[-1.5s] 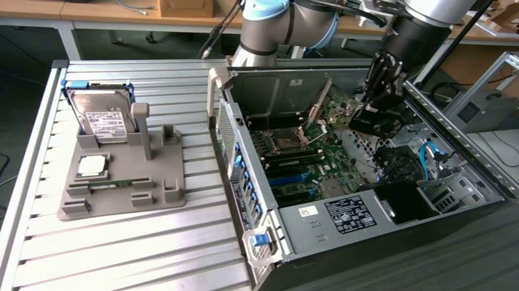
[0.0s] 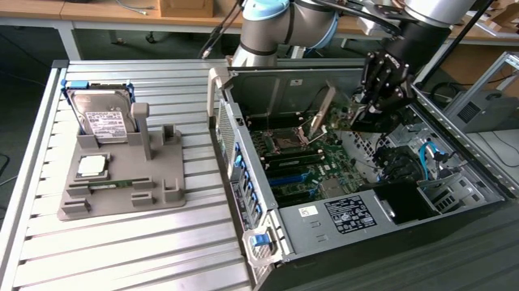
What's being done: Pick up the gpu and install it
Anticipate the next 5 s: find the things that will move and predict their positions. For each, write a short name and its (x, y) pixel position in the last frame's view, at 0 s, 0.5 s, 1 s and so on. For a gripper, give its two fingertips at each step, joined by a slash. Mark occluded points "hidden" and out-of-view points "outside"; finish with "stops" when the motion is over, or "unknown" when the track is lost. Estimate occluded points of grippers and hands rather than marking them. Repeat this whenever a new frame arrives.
green graphics card with metal bracket: (343, 116) (343, 117) (342, 118) (342, 119) (341, 121) (339, 122) (337, 123) (334, 124) (332, 126) (330, 127) (328, 128)
gripper: (361, 112)/(365, 118) (361, 112)/(365, 119) (359, 113)/(364, 119) (357, 114)/(362, 120) (356, 115)/(360, 121) (355, 116)/(359, 123) (352, 118)/(357, 125) (349, 119)/(354, 126) (347, 120)/(351, 127) (345, 121)/(349, 127) (344, 123)/(348, 130)

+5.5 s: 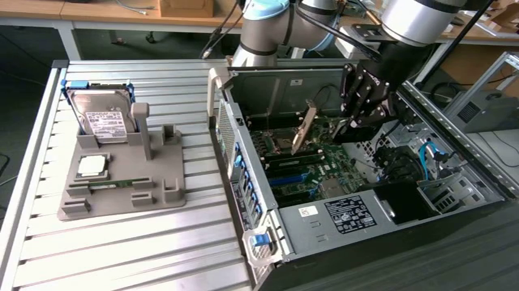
green graphics card with metal bracket: (326, 129) (324, 130) (322, 131) (321, 132) (319, 133) (318, 134) (317, 134) (315, 135) (314, 136) (311, 137) (307, 139)
gripper: (342, 124)/(346, 131) (340, 125)/(344, 132) (339, 126)/(343, 132) (338, 127)/(342, 134) (337, 128)/(341, 135) (334, 129)/(338, 136) (331, 130)/(335, 137) (330, 131)/(334, 138) (329, 132)/(333, 139) (326, 133)/(330, 140) (323, 133)/(327, 141)

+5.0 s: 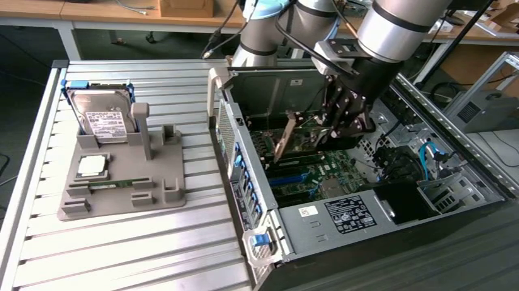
green graphics card with metal bracket: (307, 139) (305, 141) (302, 143) (300, 145) (298, 147) (296, 150) (295, 152) (294, 154) (292, 156) stops
gripper: (323, 133)/(327, 141) (320, 134)/(324, 141) (318, 137)/(322, 144) (316, 140)/(320, 147) (314, 142)/(317, 149) (312, 145)/(315, 152) (310, 148)/(313, 155) (309, 149)/(312, 157) (308, 151)/(311, 158) stops

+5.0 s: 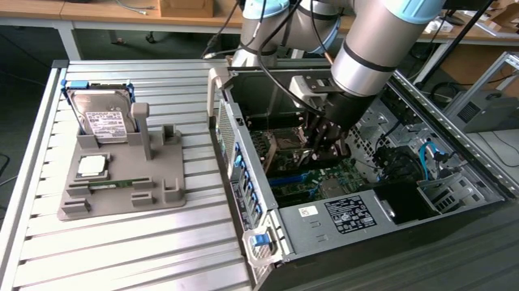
gripper: (306, 154)/(309, 161) (305, 155)/(308, 163) (305, 157)/(308, 165) (305, 159)/(308, 167) (305, 162)/(308, 169) (304, 164)/(307, 171) stops

